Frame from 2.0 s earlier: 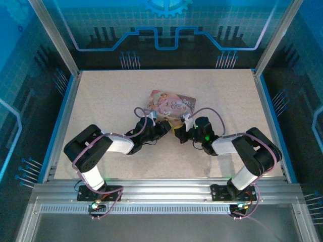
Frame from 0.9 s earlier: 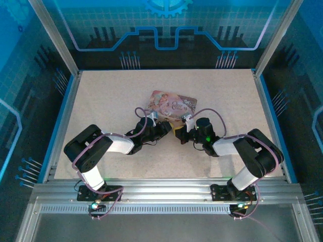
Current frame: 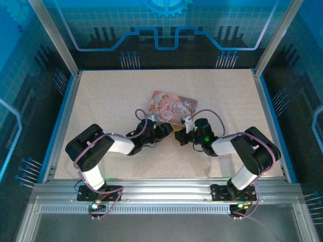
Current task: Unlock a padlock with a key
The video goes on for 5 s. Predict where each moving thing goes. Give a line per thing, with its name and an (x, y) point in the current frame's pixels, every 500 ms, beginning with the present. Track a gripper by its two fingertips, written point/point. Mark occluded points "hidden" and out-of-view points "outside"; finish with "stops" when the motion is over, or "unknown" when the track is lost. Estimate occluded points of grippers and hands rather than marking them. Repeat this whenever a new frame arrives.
robot's left gripper: (166, 129)/(172, 125) (156, 129)/(161, 125) (158, 133)/(161, 128) (162, 134)/(164, 129) (166, 131)/(168, 127) (168, 129)/(170, 126) stops
robot's right gripper: (174, 133)/(175, 133) (174, 134)/(175, 134) (173, 134)/(173, 134) (172, 135)/(173, 135) (173, 135)/(173, 135) (172, 135)/(172, 135) (172, 132)/(176, 134) (174, 132)/(181, 128) (175, 141)/(179, 131) (173, 141)/(174, 134) (171, 137)/(172, 133)

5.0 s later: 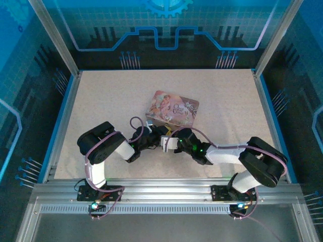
robot's left gripper: (168, 128)/(169, 127) (168, 128)/(168, 126) (167, 127)/(168, 126) (167, 127)/(168, 126) (167, 127)/(168, 125) (167, 127)/(168, 125) (166, 129)/(168, 124) (158, 125)/(162, 118) (145, 126)/(153, 120) (136, 126)/(147, 119) (126, 121)/(139, 114)
robot's right gripper: (171, 137)/(172, 133) (170, 135)/(171, 132) (170, 132)/(170, 132) (170, 132)/(170, 132) (170, 132)/(170, 132) (170, 132)/(170, 132) (171, 130)/(171, 130) (171, 130)/(171, 130) (174, 134)/(174, 134) stops

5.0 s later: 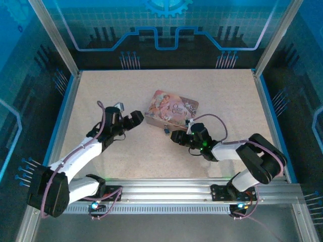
small blue padlock: (167, 130) (168, 128) (169, 126) (171, 125) stops
small silver key: (168, 135) (168, 133) (170, 130) (171, 129) (172, 129) (171, 129) stops
robot's left gripper: (126, 121)/(139, 114) (137, 104)/(149, 100) (141, 108)/(152, 105) (143, 111)/(154, 108) (146, 112)/(156, 109) (146, 112)/(156, 109) (145, 114)/(155, 111) stops
robot's right gripper: (172, 134)/(177, 136) (175, 129)/(181, 131) (176, 121)/(182, 122) (174, 128)/(180, 127) (173, 131)/(178, 128) (173, 129)/(176, 127) (177, 127)/(177, 127) (176, 128)/(179, 127) (175, 125)/(178, 125) stops

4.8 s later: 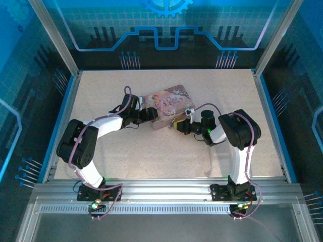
robot's left gripper: (145, 116)/(156, 113) (145, 116)/(156, 113) (146, 117)/(156, 114) (146, 117)/(156, 114) (146, 117)/(156, 114) (144, 118)/(155, 114) (146, 111)/(157, 109) (160, 106)/(171, 104) (162, 108)/(173, 106) stops
robot's right gripper: (174, 124)/(176, 124) (176, 124)/(176, 124) (178, 123)/(178, 123) (179, 123)/(179, 123) (180, 122)/(180, 122) (182, 119)/(182, 119) (181, 119)/(184, 119) (177, 118)/(181, 118) (176, 121)/(178, 120) (177, 122)/(178, 121) (179, 122)/(179, 122)

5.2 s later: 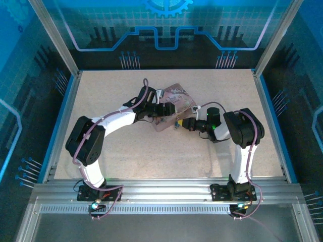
pink illustrated tin box: (169, 107) (167, 108) (167, 108) (167, 108) (166, 108) (164, 108) (163, 108) stops
small blue padlock: (177, 124) (180, 122) (180, 122) (180, 121) (181, 121) (185, 126) (188, 130) (188, 138) (183, 151) stops
small silver key: (176, 128) (178, 127) (178, 126) (178, 126) (179, 126) (183, 130) (187, 135) (188, 143) (183, 157) (186, 155) (186, 155)
robot's left gripper: (162, 109)/(173, 108) (164, 112)/(175, 112) (165, 113)/(176, 113) (165, 113)/(176, 113) (166, 113)/(177, 114) (166, 113)/(178, 114) (160, 112)/(171, 112) (154, 111)/(166, 110) (145, 110)/(158, 109) (136, 115)/(149, 113) (115, 117)/(131, 112)
robot's right gripper: (180, 122)/(180, 122) (182, 121)/(182, 121) (182, 120)/(182, 120) (183, 120)/(183, 120) (184, 119)/(184, 119) (186, 115)/(187, 116) (195, 117)/(195, 117) (192, 143)/(192, 143) (186, 149)/(186, 149) (185, 147)/(188, 149) (200, 128)/(212, 131)

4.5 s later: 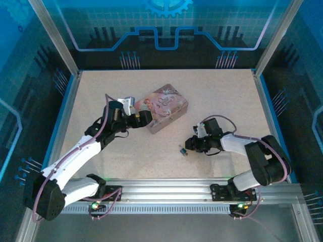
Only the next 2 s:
robot's left gripper: (136, 115)/(150, 113) (116, 116)/(132, 112) (100, 120)/(118, 117) (103, 118)/(121, 118) (107, 114)/(124, 115)
robot's right gripper: (185, 147)/(188, 149) (200, 128)/(211, 131) (213, 122)/(230, 123) (210, 115)/(227, 114) (208, 113)/(225, 111)

